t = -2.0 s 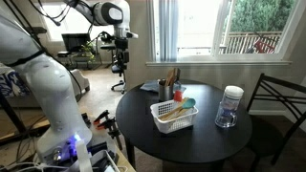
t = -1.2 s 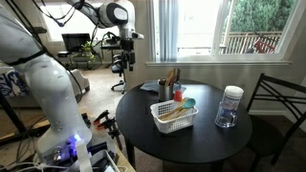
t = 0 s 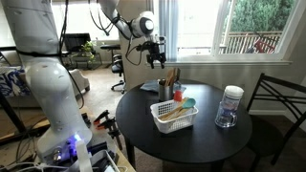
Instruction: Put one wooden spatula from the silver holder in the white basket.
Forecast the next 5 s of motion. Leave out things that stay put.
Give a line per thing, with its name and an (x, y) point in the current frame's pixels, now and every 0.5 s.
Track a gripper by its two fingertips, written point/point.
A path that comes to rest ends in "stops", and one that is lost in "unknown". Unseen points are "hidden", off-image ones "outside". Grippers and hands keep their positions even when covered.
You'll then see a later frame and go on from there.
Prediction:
gripper: (163, 69)/(154, 69) (163, 69)/(154, 69) (165, 68)/(155, 69) (176, 68)/(165, 70) (178, 62)/(167, 65) (180, 60)/(170, 63) (183, 62)/(172, 64) (181, 63)/(170, 65) (177, 66)/(168, 68) (180, 69)/(171, 70) (180, 69)/(171, 71)

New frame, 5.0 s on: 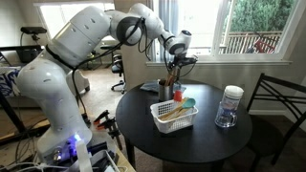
gripper: (180, 69)/(171, 71) (179, 70)/(170, 72) (176, 69)/(170, 71) (176, 70)/(173, 71) (175, 69)/(174, 69) (171, 63)/(171, 63) (167, 60)/(166, 60) (173, 63)/(167, 64) (177, 67)/(169, 68) (178, 67)/(170, 69) (177, 68)/(171, 70)

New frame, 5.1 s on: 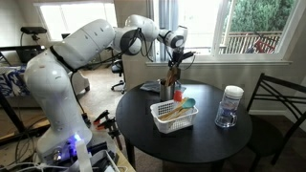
wooden spatula: (170, 81) (170, 81) (170, 81) (170, 81) (170, 81) (170, 81) (170, 80) (170, 79) (171, 76) (172, 73) (171, 69)
gripper: (177, 68)/(171, 70) (176, 67)/(173, 68) (175, 67)/(174, 67) (175, 66)/(173, 67) (176, 65)/(171, 68) (176, 68)/(169, 71) (174, 70)/(171, 71) (173, 68)/(172, 69) (174, 64)/(174, 65) (174, 61)/(174, 61) (174, 56)/(173, 56)

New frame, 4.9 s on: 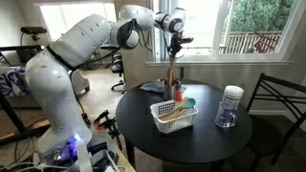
wooden spatula: (171, 70) (171, 68) (170, 67) (170, 65) (169, 64) (170, 64) (172, 66) (174, 70) (174, 71) (172, 75) (170, 85)
gripper: (174, 57)/(173, 57) (174, 55)/(173, 55) (176, 49)/(175, 49) (174, 47)/(173, 47) (176, 51)/(175, 51) (175, 51)/(174, 51) (179, 51)/(178, 51) (182, 55)/(181, 55) (180, 56)/(179, 56) (177, 59)/(177, 59) (179, 71)/(178, 71)

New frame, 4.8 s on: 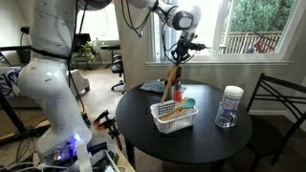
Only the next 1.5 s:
wooden spatula: (170, 82) (171, 91) (174, 98) (177, 105)
gripper: (178, 66)/(177, 66) (181, 76)/(180, 76) (185, 79)/(183, 78) (188, 79)/(179, 76)

